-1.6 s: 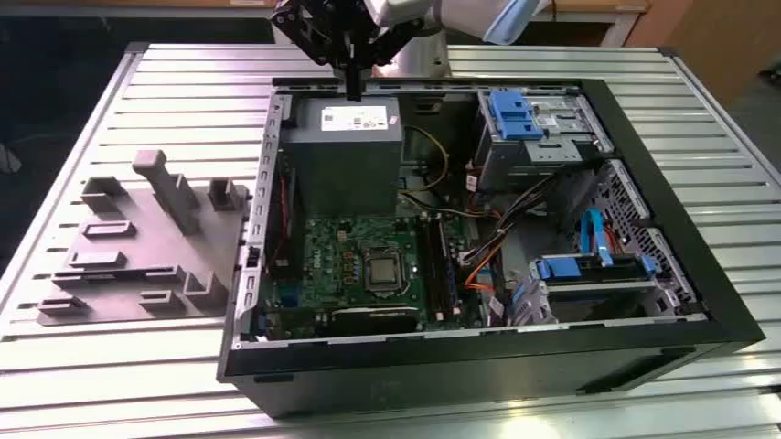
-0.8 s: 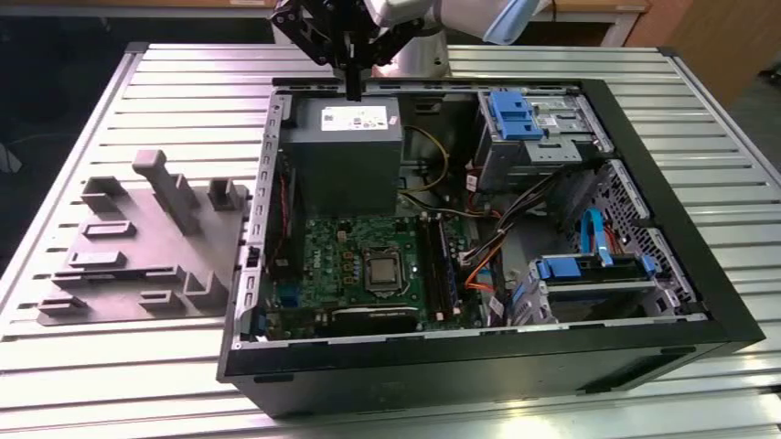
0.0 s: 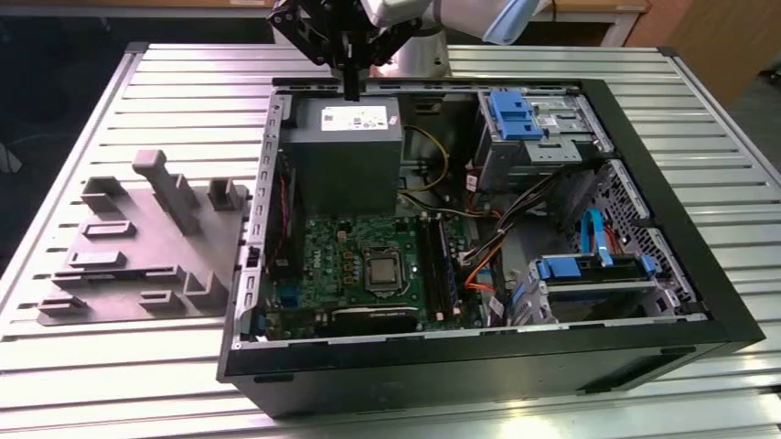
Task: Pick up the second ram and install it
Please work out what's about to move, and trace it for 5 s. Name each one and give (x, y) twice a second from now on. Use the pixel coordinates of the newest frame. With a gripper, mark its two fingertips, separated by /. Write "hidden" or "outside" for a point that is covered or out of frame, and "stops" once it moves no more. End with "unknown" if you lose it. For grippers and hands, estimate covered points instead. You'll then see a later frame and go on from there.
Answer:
gripper: (348, 100)/(348, 100) (340, 101)/(340, 101) (334, 101)/(333, 101) (322, 101)/(322, 101) (310, 101)/(309, 101) (299, 102)/(299, 102) (291, 102)/(290, 102) (281, 102)/(281, 102) (270, 103)/(270, 103) (259, 104)/(259, 104) (248, 104)/(248, 104)

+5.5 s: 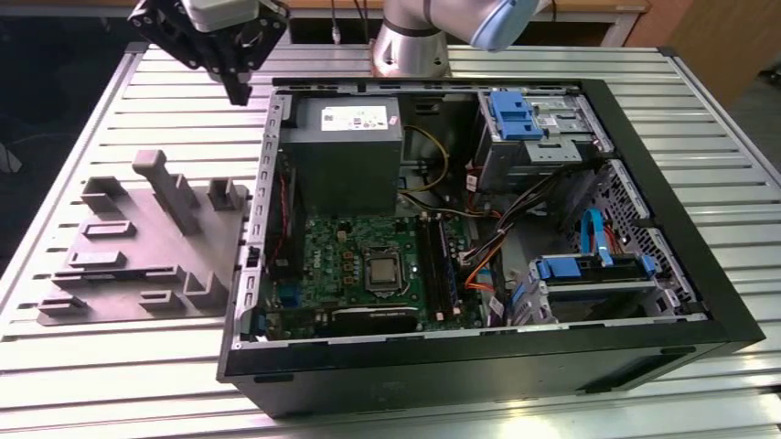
gripper: (238, 105)/(238, 105) (229, 106)/(228, 106) (219, 107)/(219, 107) (212, 109)/(212, 109) (206, 113)/(206, 113) (200, 116)/(200, 116) (193, 121)/(192, 121) (183, 125)/(183, 125) (170, 129)/(170, 129) (160, 134)/(160, 134) (150, 139)/(150, 139)

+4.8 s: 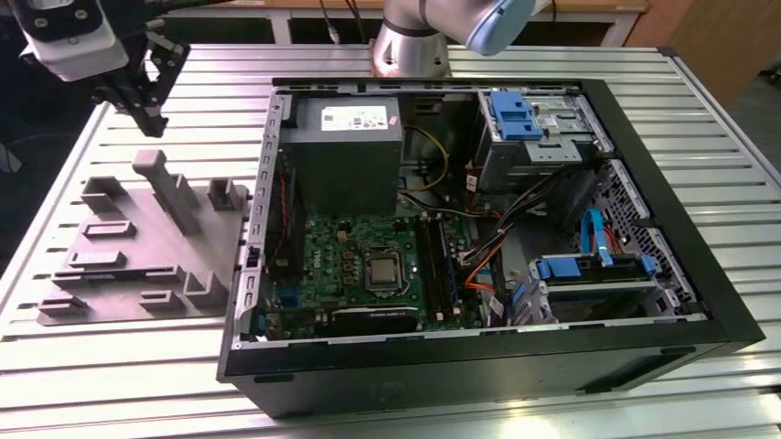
gripper: (154, 137)/(154, 137) (145, 142)/(144, 142) (135, 146)/(134, 146) (125, 151)/(125, 151) (117, 157)/(117, 157) (110, 164)/(110, 164) (103, 172)/(103, 172) (96, 181)/(96, 181) (92, 191)/(92, 191) (89, 200)/(89, 200) (85, 207)/(85, 207)

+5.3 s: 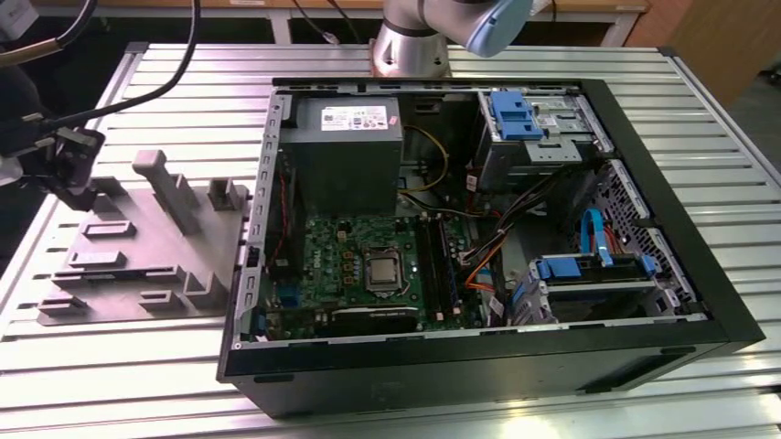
gripper: (83, 210)/(83, 210) (81, 212)/(80, 212) (77, 215)/(77, 215) (77, 218)/(76, 218) (77, 219)/(77, 219) (77, 219)/(77, 219) (78, 219)/(78, 219) (80, 222)/(80, 222) stops

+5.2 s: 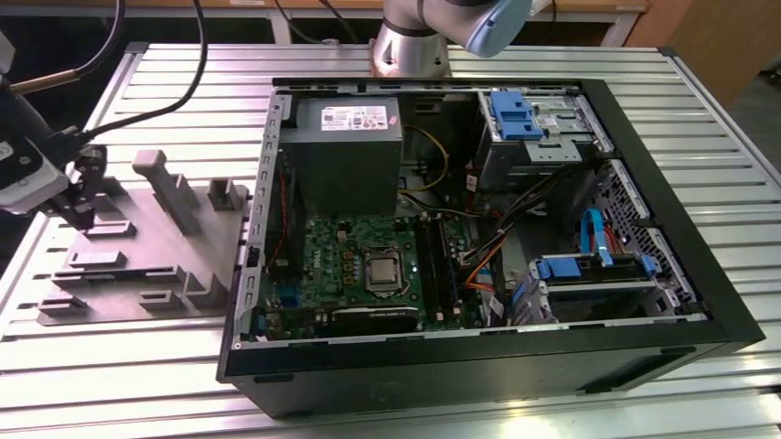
gripper: (84, 228)/(84, 228) (85, 230)/(85, 230) (86, 231)/(86, 231) (87, 233)/(87, 233) (89, 236)/(89, 236) (90, 238)/(90, 238) (92, 240)/(92, 240) (93, 243)/(93, 243) (95, 245)/(95, 245) stops

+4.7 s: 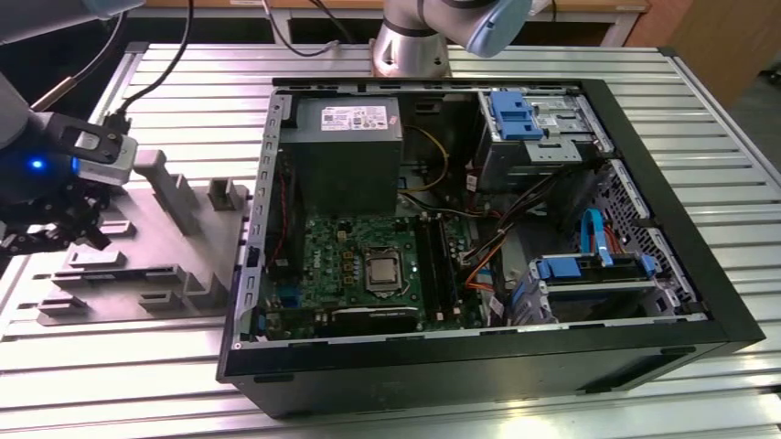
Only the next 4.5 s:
gripper: (97, 248)/(97, 249) (98, 251)/(98, 251) (100, 254)/(100, 254) (102, 256)/(102, 257) (102, 259)/(102, 259) (101, 264)/(101, 264) (101, 266)/(101, 266) (100, 271)/(100, 271) stops

